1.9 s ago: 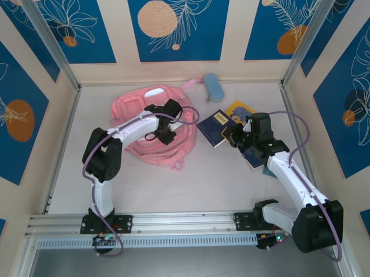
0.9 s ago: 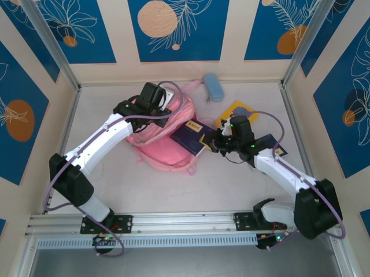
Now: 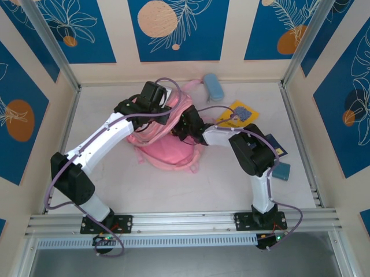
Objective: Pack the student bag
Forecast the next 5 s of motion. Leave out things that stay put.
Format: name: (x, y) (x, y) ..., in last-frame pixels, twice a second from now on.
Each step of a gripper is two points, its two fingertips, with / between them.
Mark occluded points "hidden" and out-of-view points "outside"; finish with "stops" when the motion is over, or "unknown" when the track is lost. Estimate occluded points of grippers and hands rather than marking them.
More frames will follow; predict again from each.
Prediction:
pink backpack: (164, 129) (162, 128) (153, 131) (143, 134) (139, 136) stops
yellow illustrated book: (237, 119) (237, 119) (237, 120) (237, 120) (236, 121) (234, 124) (226, 137) (214, 156) (212, 159) stops
robot's left gripper: (164, 111)/(164, 111) (161, 110)/(161, 110) (150, 124)/(150, 124) (130, 135)/(148, 136) (126, 139)/(148, 139) (128, 140)/(150, 140) (132, 142)/(153, 142) (139, 144)/(159, 143) (166, 145)/(181, 146) (192, 154)/(202, 155) (194, 158)/(203, 160)
robot's right gripper: (167, 126)/(168, 127) (166, 127)/(171, 135) (198, 143)/(206, 150) (217, 121)/(230, 126) (214, 120)/(227, 123) (214, 122)/(226, 125) (209, 140)/(220, 142) (195, 169)/(208, 169) (219, 154)/(232, 158) (222, 158)/(231, 161) (220, 159)/(228, 162)

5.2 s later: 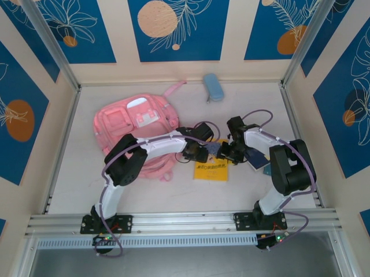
yellow illustrated book: (212, 159) (211, 160) (212, 156) (203, 143) (192, 136) (181, 131) (171, 125) (165, 134) (162, 142) (160, 141) (157, 131)
robot's left gripper: (195, 158)/(203, 160) (196, 159)/(202, 160) (189, 154)/(201, 157) (169, 138)/(184, 135) (177, 135)/(184, 125) (174, 133)/(178, 121) (158, 127)/(159, 120) (152, 130)/(152, 130) (149, 138)/(149, 138) (148, 144)/(150, 141) (152, 141)/(153, 140)
robot's right gripper: (220, 159)/(227, 162) (223, 158)/(226, 159) (223, 153)/(224, 154) (213, 137)/(214, 137) (197, 124)/(197, 124) (186, 119)/(186, 119) (179, 114)/(179, 115) (178, 120)/(179, 120) (180, 127)/(190, 133) (167, 144)/(175, 147) (167, 144)/(174, 146)

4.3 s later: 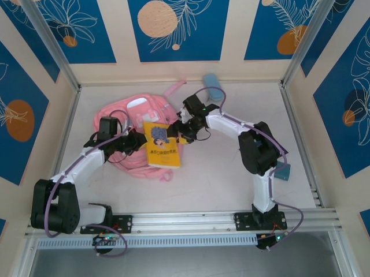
yellow illustrated book: (161, 145) (158, 135) (156, 125) (151, 111) (150, 109) (149, 107) (170, 112) (197, 118) (218, 123) (220, 124) (216, 127)
robot's left gripper: (148, 141)/(148, 141) (150, 143)/(153, 139) (149, 135)/(150, 134) (141, 108)/(141, 107) (141, 106)/(141, 104) (140, 107)/(140, 105) (134, 132)/(143, 120) (141, 142)/(159, 143) (149, 147)/(160, 153) (153, 148)/(157, 150) (151, 132)/(152, 132)
robot's right gripper: (168, 138)/(178, 141) (167, 144)/(174, 146) (175, 137)/(185, 143) (177, 123)/(182, 138) (165, 113)/(166, 129) (165, 115)/(165, 121) (183, 119)/(184, 121) (218, 126)/(219, 128) (223, 131)/(225, 132) (224, 132)/(226, 133) (225, 133)/(227, 135)

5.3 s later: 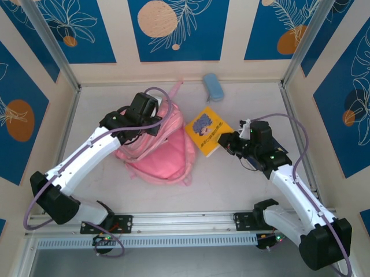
pink backpack: (156, 141) (158, 140) (160, 139) (159, 139) (158, 139) (147, 140) (142, 141) stops
yellow illustrated book: (210, 131) (192, 134) (180, 136) hidden hidden hidden hidden hidden hidden hidden hidden
dark blue book with yellow label: (263, 152) (263, 152) (263, 152) (263, 152) (263, 152) (263, 152) (263, 152) (258, 153) (238, 154) (221, 158) (216, 161)
robot's left gripper: (153, 120)/(153, 120) (162, 117)/(162, 117) (162, 116)/(162, 116) (161, 115)/(161, 115) (158, 114)/(158, 114) (147, 132)/(153, 132) (136, 139)/(156, 138) (134, 138)/(156, 138) (135, 139)/(156, 138) (141, 142)/(162, 142) (171, 146)/(184, 147)
robot's right gripper: (217, 139)/(218, 140) (202, 147)/(203, 148) (178, 137)/(179, 138) (158, 133)/(160, 136) (164, 140)/(169, 146) (203, 144)/(213, 150) (241, 131)/(257, 141) (237, 140)/(253, 147) (221, 142)/(236, 148) (194, 161)/(208, 163) (223, 155)/(236, 161)

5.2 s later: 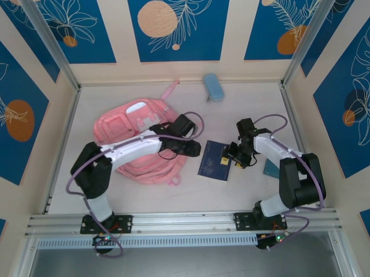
dark blue book with yellow label: (216, 161) (216, 161) (216, 162) (217, 158) (211, 147) (199, 136) (192, 133) (178, 125) (166, 114) (166, 109) (165, 111)
robot's left gripper: (189, 151)/(197, 152) (209, 159)/(212, 160) (210, 161)/(211, 161) (206, 158)/(210, 160) (178, 132)/(194, 133) (184, 136)/(195, 132) (188, 130)/(191, 129) (166, 123)/(167, 122) (157, 111)/(157, 110) stops
robot's right gripper: (225, 158)/(236, 164) (224, 160)/(232, 165) (225, 162)/(230, 165) (228, 160)/(229, 161) (221, 141)/(222, 141) (212, 135)/(212, 135) (211, 134)/(212, 134) (207, 131)/(215, 141) (186, 126)/(190, 139) (175, 114)/(176, 129) (176, 114)/(175, 121)

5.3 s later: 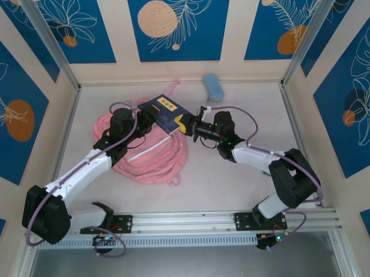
pink backpack: (142, 141) (142, 141) (142, 141) (142, 141) (142, 141) (146, 141) (154, 140) (158, 139) stops
dark blue book with yellow label: (165, 114) (193, 114) (211, 119) (216, 124) (218, 125) (215, 128) (208, 134) (189, 134) (176, 133) hidden hidden
robot's left gripper: (155, 116)/(157, 110) (146, 129)/(161, 123) (144, 144)/(161, 149) (152, 151)/(161, 157) (154, 152)/(162, 158) (156, 146)/(157, 147) (158, 121)/(158, 121) (166, 119)/(166, 119) (167, 119)/(167, 119) (165, 117)/(165, 117) (167, 120)/(169, 120)
robot's right gripper: (176, 119)/(176, 120) (199, 120)/(200, 121) (219, 126)/(220, 128) (221, 130)/(222, 131) (223, 131)/(224, 132) (225, 132)/(226, 133) (215, 140)/(216, 141) (194, 145)/(195, 146) (172, 137)/(173, 138) (163, 133)/(167, 140) (191, 150)/(195, 154)

